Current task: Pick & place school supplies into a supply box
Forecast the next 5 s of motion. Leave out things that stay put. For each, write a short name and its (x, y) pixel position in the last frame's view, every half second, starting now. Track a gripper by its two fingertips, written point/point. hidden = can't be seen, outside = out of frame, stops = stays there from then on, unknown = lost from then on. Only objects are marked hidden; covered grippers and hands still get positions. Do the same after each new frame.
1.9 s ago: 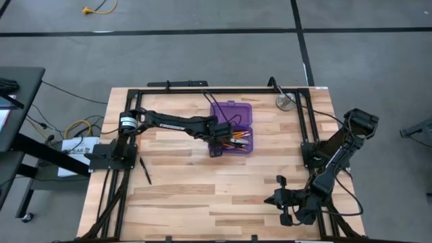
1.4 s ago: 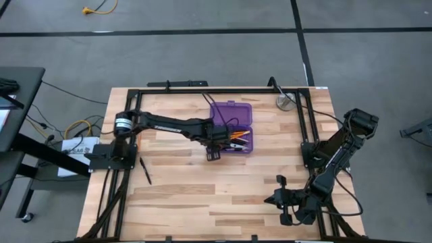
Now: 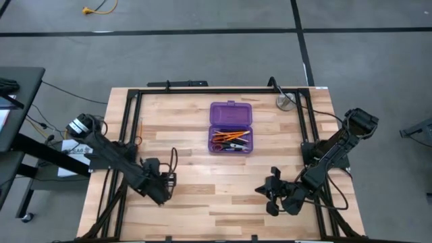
black pen: (145, 171) hidden hidden hidden hidden (148, 168) (148, 168) hidden hidden hidden (215, 132)
robot's left gripper: (155, 178)/(163, 178) (154, 173)/(162, 173) (142, 169)/(150, 169) (145, 173)/(152, 172) (146, 171)/(153, 170) (151, 171)/(154, 170) (152, 170)/(153, 170) (156, 164)/(157, 164) (175, 146)/(175, 146) (200, 118)/(200, 119) (216, 124)/(216, 125)
robot's right gripper: (255, 190)/(255, 190) (257, 193)/(257, 193) (256, 191)/(256, 191) (255, 189)/(255, 189) (254, 190)/(254, 190) (255, 192)/(255, 192) (256, 192)/(256, 192) (256, 192)/(256, 192) (256, 192)/(256, 192) (253, 181)/(253, 181) (250, 172)/(250, 172)

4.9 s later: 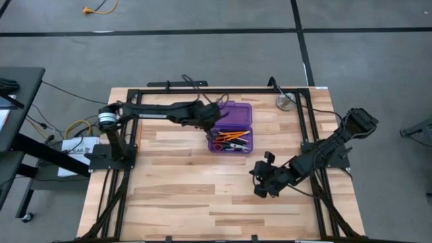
black pen: (215, 132) hidden hidden hidden (231, 132) stops
robot's left gripper: (213, 123)/(213, 123) (228, 130)/(228, 130) (228, 134)/(228, 134) (227, 133)/(227, 136) (221, 131)/(221, 135) (191, 112)/(194, 115) (147, 118)/(151, 119) (137, 128)/(141, 129) stops

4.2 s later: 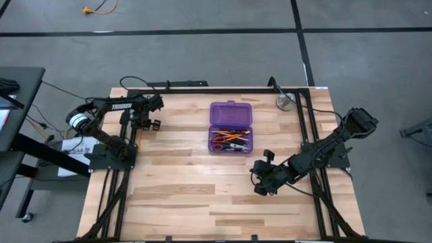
orange pencil: (140, 135) (140, 135) (140, 135) (141, 134) (149, 135) (158, 139) (176, 135) (199, 132) (214, 134) stops
robot's left gripper: (138, 129)/(142, 130) (138, 130)/(141, 131) (140, 131)/(142, 132) (143, 133)/(144, 133) (151, 134)/(152, 135) (163, 139)/(163, 139) (186, 136)/(186, 136) (200, 123)/(200, 123) (224, 126)/(224, 126) (212, 123)/(212, 123) (207, 127)/(208, 133)
robot's right gripper: (250, 170)/(250, 170) (250, 171)/(250, 171) (250, 173)/(250, 173) (250, 174)/(250, 174) (250, 175)/(250, 175) (251, 176)/(251, 176) (251, 176)/(251, 176) (251, 177)/(251, 177) (253, 179)/(253, 179) stops

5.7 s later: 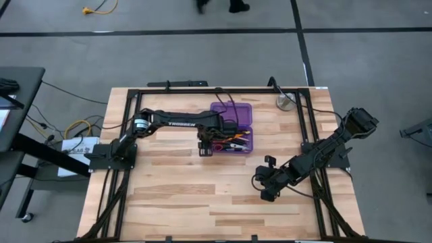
orange pencil: (217, 136) (217, 136) (217, 136) (217, 136) (218, 136) (219, 136) (226, 136) (235, 135) (244, 135) (245, 139) (244, 144)
robot's left gripper: (202, 136)/(202, 144) (203, 134)/(204, 141) (199, 136)/(199, 143) (197, 134)/(197, 142) (199, 136)/(199, 139) (194, 137)/(194, 138) (210, 129)/(210, 130) (223, 133)/(223, 133) (227, 135)/(227, 136) (226, 134)/(226, 138) (225, 128)/(226, 135)

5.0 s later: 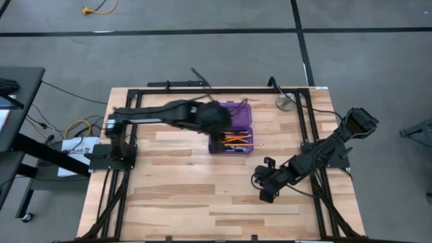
robot's left gripper: (225, 128)/(226, 135) (206, 139)/(206, 146) (181, 142)/(182, 148) (172, 142)/(172, 148) stops
robot's right gripper: (255, 182)/(255, 182) (248, 189)/(248, 189) (266, 170)/(266, 170) (271, 159)/(271, 159) (274, 164)/(274, 164) stops

